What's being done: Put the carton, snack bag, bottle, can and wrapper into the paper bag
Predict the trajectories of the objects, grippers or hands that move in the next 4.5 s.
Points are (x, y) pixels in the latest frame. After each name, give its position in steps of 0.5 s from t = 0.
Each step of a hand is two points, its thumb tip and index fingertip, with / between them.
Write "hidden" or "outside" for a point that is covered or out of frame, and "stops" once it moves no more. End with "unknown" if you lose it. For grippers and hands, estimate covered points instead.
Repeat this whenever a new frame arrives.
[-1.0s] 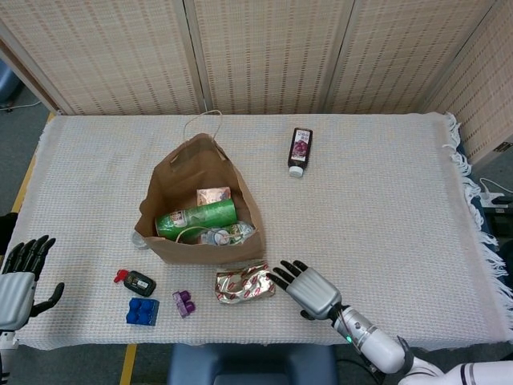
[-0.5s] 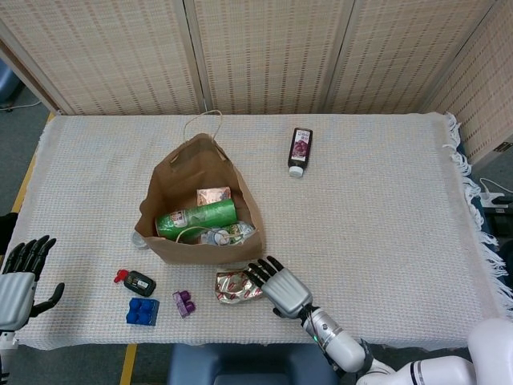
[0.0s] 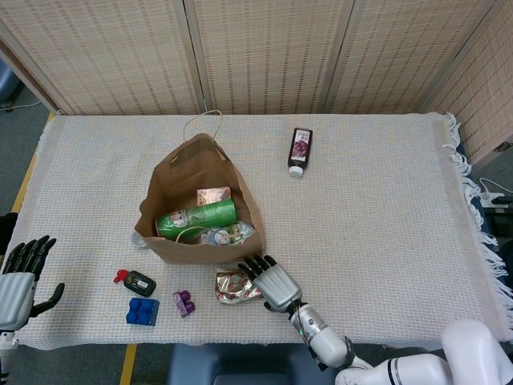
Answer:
silver foil snack bag with red logos: (244, 284) (260, 284) (284, 273) (328, 211) (270, 164) (207, 163) (199, 181) (203, 197) stops
right robot hand: (265, 304)/(238, 265) (282, 303)/(259, 268) (306, 292)/(289, 259) (346, 240)/(337, 201) (285, 196)/(282, 155) (223, 196)/(222, 155) (214, 199)/(211, 149) (224, 202)/(216, 138) (339, 213)/(333, 152) (439, 285)/(447, 230)

